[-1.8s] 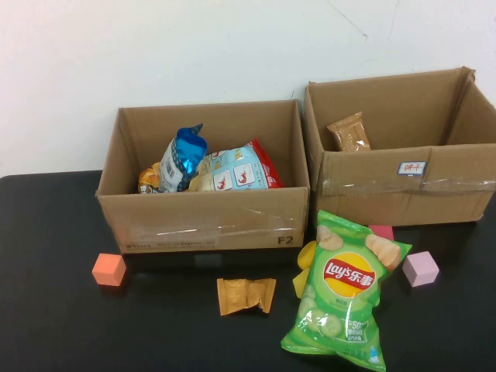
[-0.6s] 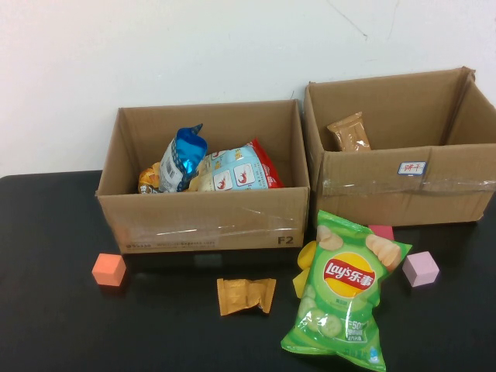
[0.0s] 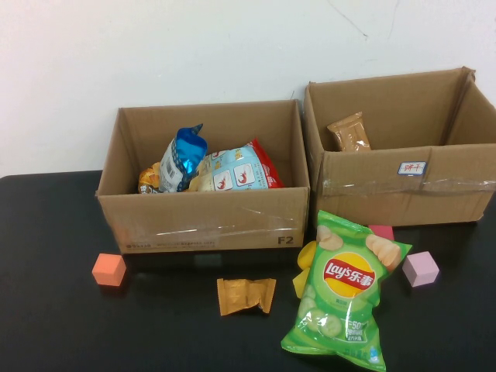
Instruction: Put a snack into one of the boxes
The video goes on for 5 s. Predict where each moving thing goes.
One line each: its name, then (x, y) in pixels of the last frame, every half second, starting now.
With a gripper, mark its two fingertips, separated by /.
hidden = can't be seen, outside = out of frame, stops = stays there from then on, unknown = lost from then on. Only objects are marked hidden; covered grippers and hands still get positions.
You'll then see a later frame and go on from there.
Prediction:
small golden snack packet: (246, 295) (246, 295) (246, 295) (246, 295) (246, 295) (246, 296) (246, 296) (272, 244) (316, 156) (342, 104) hidden
robot's left gripper: outside outside outside (40, 343)/(40, 343) (175, 248)/(175, 248) (242, 263)/(271, 274) (251, 272)/(283, 281) (262, 284)/(266, 286) (283, 234)/(285, 235) (364, 53)/(369, 54) (340, 49)/(366, 56)
robot's right gripper: outside outside outside outside outside outside outside outside outside (480, 322)/outside (452, 294)/outside

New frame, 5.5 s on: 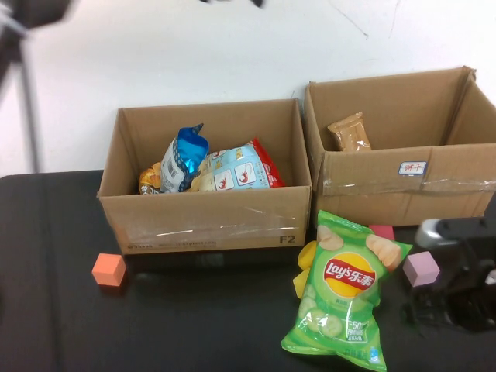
green Lay's chip bag: (346, 290) (344, 294) (343, 298) (328, 267) (293, 185) (258, 103) (240, 151) (237, 167) stops
robot's left gripper: outside (149, 77)/(149, 77) (124, 201)/(124, 201) (102, 191)/(102, 191) (104, 176)/(104, 176) (54, 180)/(54, 180) outside outside outside outside (68, 333)/(68, 333)
robot's right gripper: (406, 313)/(445, 308) (373, 269)/(409, 275) (345, 264)/(377, 274) (346, 279)/(356, 283) (312, 192)/(316, 193) (278, 51)/(284, 53) (251, 42)/(276, 51) outside outside outside outside

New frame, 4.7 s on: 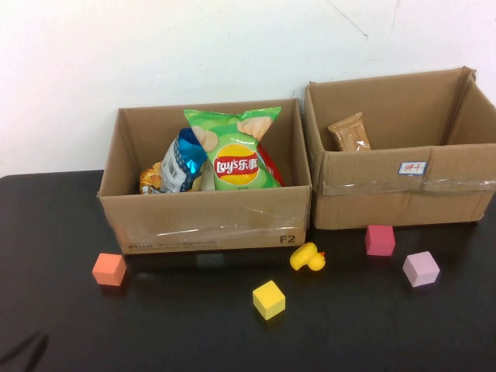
robot's left gripper: (29, 332)/(29, 332) (70, 329)/(70, 329) (83, 322)/(83, 322) (86, 320)/(86, 320) outside outside outside outside outside stops

